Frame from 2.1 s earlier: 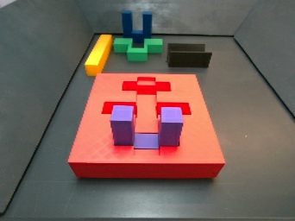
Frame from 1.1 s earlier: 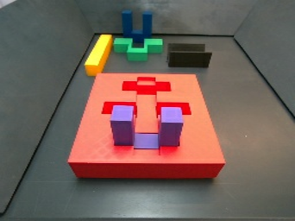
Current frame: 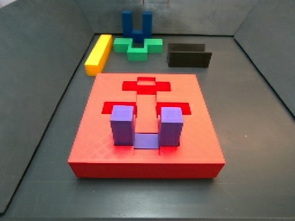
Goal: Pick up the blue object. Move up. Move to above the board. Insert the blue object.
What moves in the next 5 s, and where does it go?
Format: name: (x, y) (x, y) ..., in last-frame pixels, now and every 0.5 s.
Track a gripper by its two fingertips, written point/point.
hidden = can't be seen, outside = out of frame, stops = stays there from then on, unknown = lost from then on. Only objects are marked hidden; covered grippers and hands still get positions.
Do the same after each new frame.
blue U-shaped block: (137, 27) (137, 27) (137, 27) (137, 27) (138, 25) (138, 25) (138, 19) (138, 10) (139, 4) hidden hidden
gripper: (168, 5)/(143, 3) (161, 9)/(137, 7) (160, 18)/(137, 16) (160, 23)/(137, 20) (154, 21)/(143, 20) (152, 21)/(142, 20) (152, 21)/(142, 20) (155, 11)/(144, 10) outside outside outside

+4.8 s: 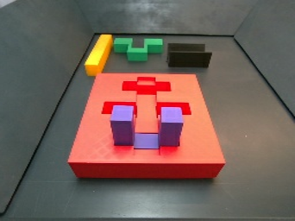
blue U-shaped block: hidden hidden hidden hidden (145, 0) (153, 18) (153, 33) (150, 46) (149, 58) (144, 63) (148, 65)
gripper: outside outside outside outside outside (188, 2)/(165, 3) (180, 31)/(159, 32) (179, 40)/(158, 41) (178, 47)/(158, 49) (172, 55)/(153, 55) (177, 56)/(158, 57)

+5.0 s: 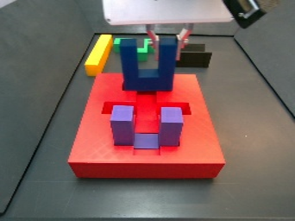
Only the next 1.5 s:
blue U-shaped block: (148, 65) (153, 65) (150, 73) (147, 81)
gripper: (177, 56)/(158, 57) (180, 57)/(161, 58) (172, 62)/(153, 62) (171, 77)/(153, 77)

